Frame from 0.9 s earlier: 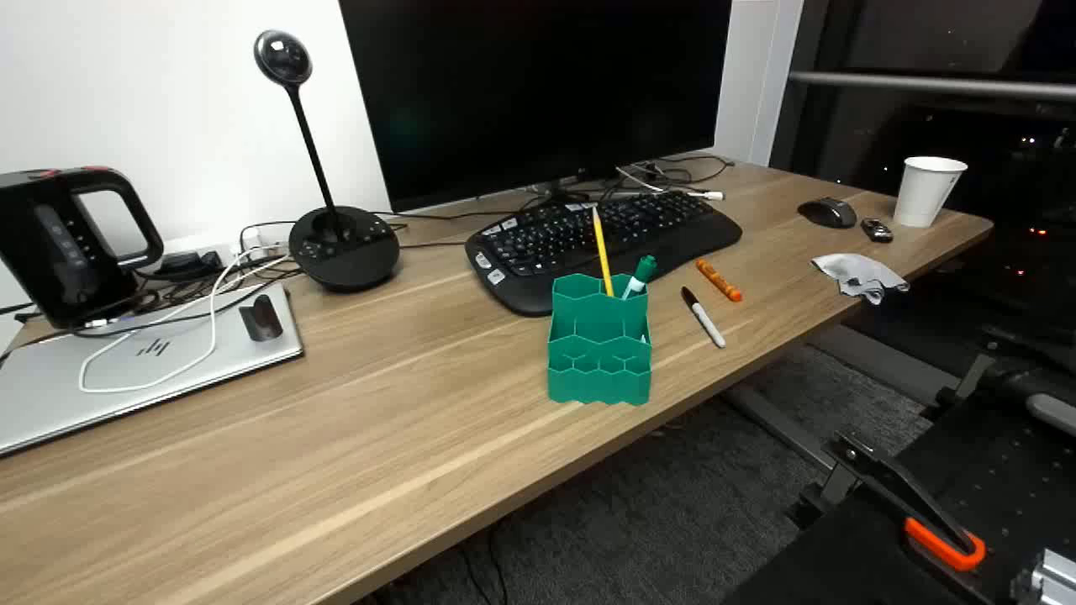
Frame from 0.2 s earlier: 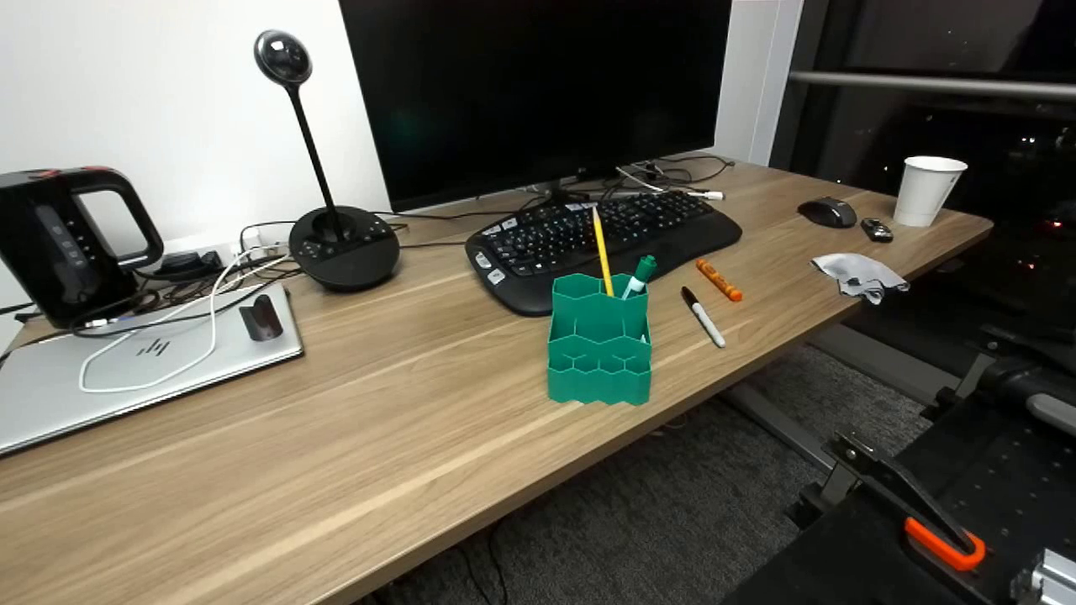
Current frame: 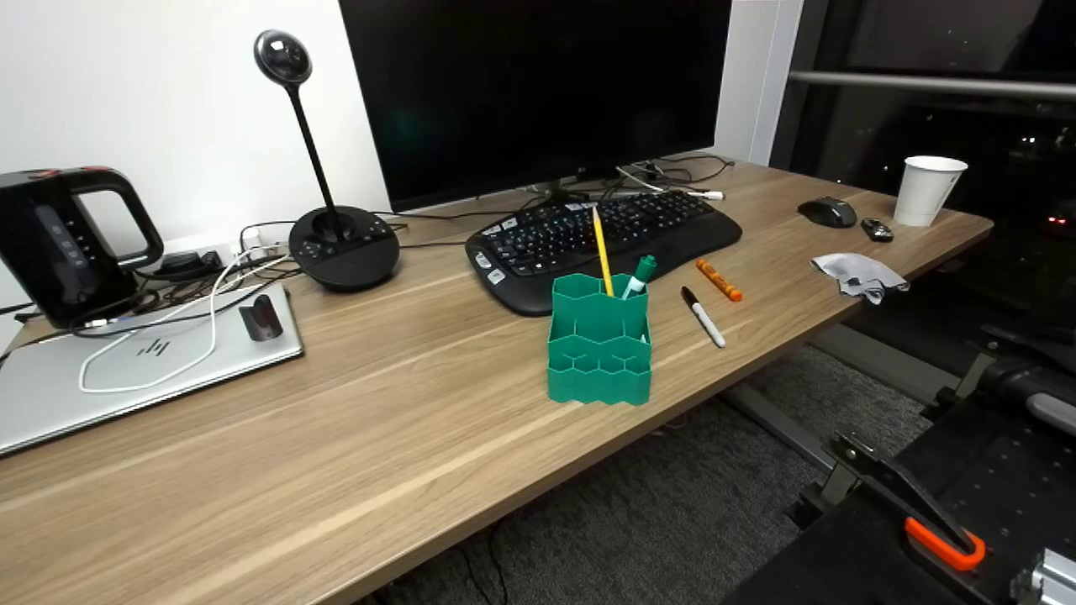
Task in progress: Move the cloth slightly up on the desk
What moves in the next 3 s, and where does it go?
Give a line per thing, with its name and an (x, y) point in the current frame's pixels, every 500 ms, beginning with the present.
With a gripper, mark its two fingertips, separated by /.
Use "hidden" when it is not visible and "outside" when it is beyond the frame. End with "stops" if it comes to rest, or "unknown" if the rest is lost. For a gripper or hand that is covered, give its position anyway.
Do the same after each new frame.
light grey cloth: (861, 276) (861, 276) (861, 276) (858, 276) (839, 267) (797, 247) (792, 245)
gripper: outside (1006, 134)/(967, 144) (891, 210)/(846, 219) (858, 269)/(815, 284) (843, 265)/(800, 280) (797, 242)/(753, 254) (801, 233)/(759, 247)

